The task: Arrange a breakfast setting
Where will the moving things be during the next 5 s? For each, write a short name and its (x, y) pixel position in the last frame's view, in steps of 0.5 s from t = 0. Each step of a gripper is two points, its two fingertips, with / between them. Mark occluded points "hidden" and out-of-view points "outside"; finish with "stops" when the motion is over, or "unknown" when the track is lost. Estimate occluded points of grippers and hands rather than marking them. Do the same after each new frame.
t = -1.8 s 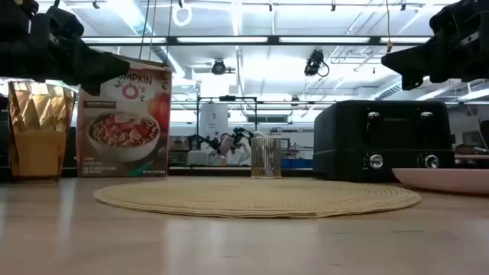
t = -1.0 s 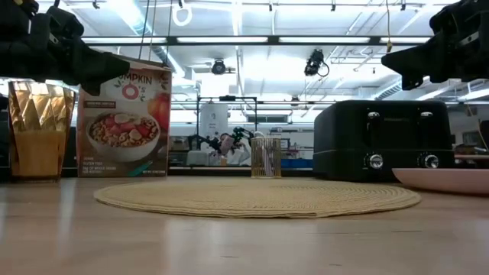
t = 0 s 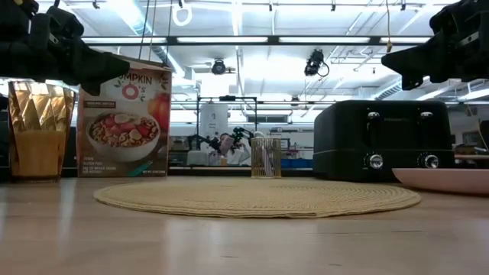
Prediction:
robot's left gripper: (131, 69)/(130, 67) (132, 59)/(131, 57) (122, 9)/(119, 5) outside outside outside outside outside stops
robot's right gripper: (380, 61)/(378, 63) (380, 61)/(378, 63) (380, 61)/(378, 63) (377, 41)/(376, 42) (387, 10)/(386, 12) (393, 3)/(392, 6) (377, 8)/(377, 8) outside/(346, 4) outside/(326, 18) (329, 1)/(326, 22) (331, 8)/(327, 30)

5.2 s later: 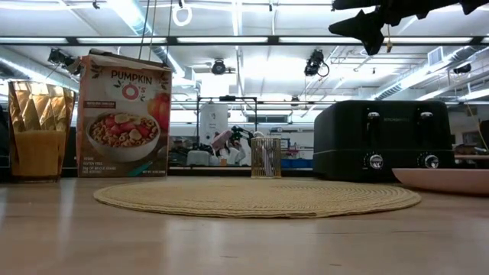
beige bowl: hidden hidden hidden hidden hidden hidden hidden hidden (15, 105) (95, 82) (194, 98)
robot's left gripper: outside outside outside outside outside outside outside outside outside (108, 59)/(108, 58) (192, 91)/(192, 90)
robot's right gripper: (331, 8)/(328, 31) (334, 4)/(329, 25) (352, 20)/(345, 38) (350, 29)/(344, 45) (350, 29)/(344, 45) (350, 29)/(345, 45) (351, 30)/(345, 46) (348, 29)/(343, 45) (362, 33)/(358, 47) (370, 31)/(366, 44) (382, 26)/(381, 37)

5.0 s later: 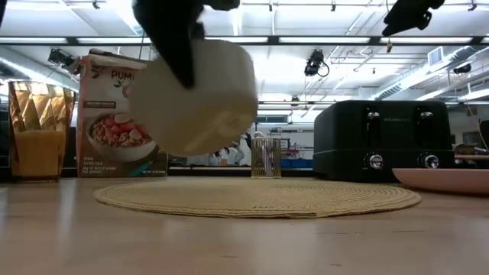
beige bowl: (194, 98) (252, 142) (257, 158) (251, 159) stops
robot's left gripper: (192, 91)/(192, 90) (224, 155)/(223, 156) (220, 172)/(218, 173) (221, 148)/(208, 152) (211, 34)/(212, 17) (121, 10)/outside outside (44, 2)/outside (10, 64)/outside (20, 39)/outside (8, 35)/outside
robot's right gripper: (382, 26)/(381, 37) (380, 32)/(383, 41) (378, 36)/(381, 44) (370, 44)/(378, 54) (386, 56)/(392, 71) (410, 71)/(420, 83) (430, 85)/(439, 96) (484, 96)/(487, 108) outside outside outside

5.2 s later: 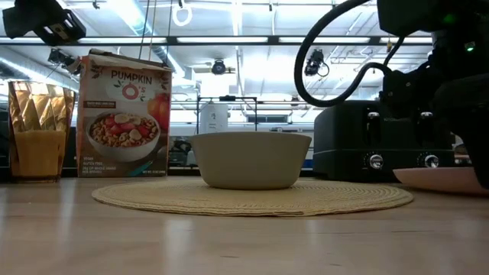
pink plate: (454, 180) (448, 154) (433, 106) (350, 42) (160, 40) (111, 80) (96, 130) (93, 169) (93, 188) stops
robot's left gripper: (8, 35)/outside (4, 35)/outside outside outside outside outside outside outside outside outside (183, 56)/(186, 34)
robot's right gripper: outside outside outside (483, 17)/(480, 17) (253, 50)/(251, 49) (198, 145)/(196, 144) (215, 177)/(213, 176) (220, 182)/(218, 180) (225, 171)/(210, 161) outside (360, 38)/(357, 46)

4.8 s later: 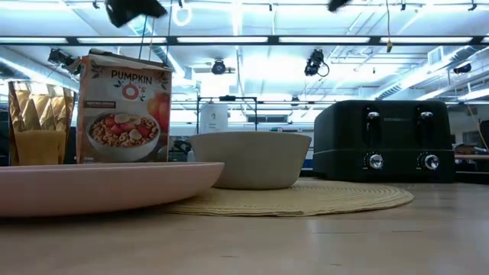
bagel half: hidden hidden hidden hidden hidden hidden (343, 89) (338, 46) hidden hidden hidden
robot's left gripper: (168, 22)/outside (195, 36)/(201, 11) outside outside outside outside outside outside outside outside outside
robot's right gripper: (336, 6)/(333, 17) (345, 45)/(355, 50) (336, 82)/(352, 84) (328, 107)/(345, 109) (335, 116)/(346, 117) (337, 115)/(342, 116) (350, 83)/(355, 84) (331, 15)/(333, 19) outside outside outside

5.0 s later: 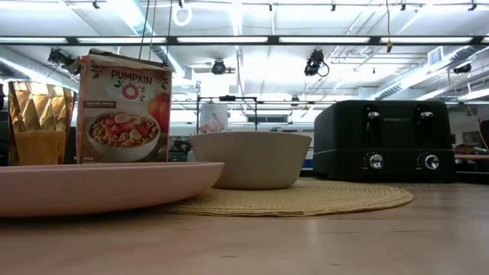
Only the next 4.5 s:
bagel half: hidden hidden hidden hidden (96, 88) (104, 115) (75, 142) (75, 153) (79, 170) (79, 170)
robot's left gripper: outside outside outside outside (62, 96)/(64, 87) (72, 127)/(75, 119) (47, 151)/(54, 135) (64, 145)/(71, 111) (97, 65)/(92, 32) (99, 137)/(90, 132)

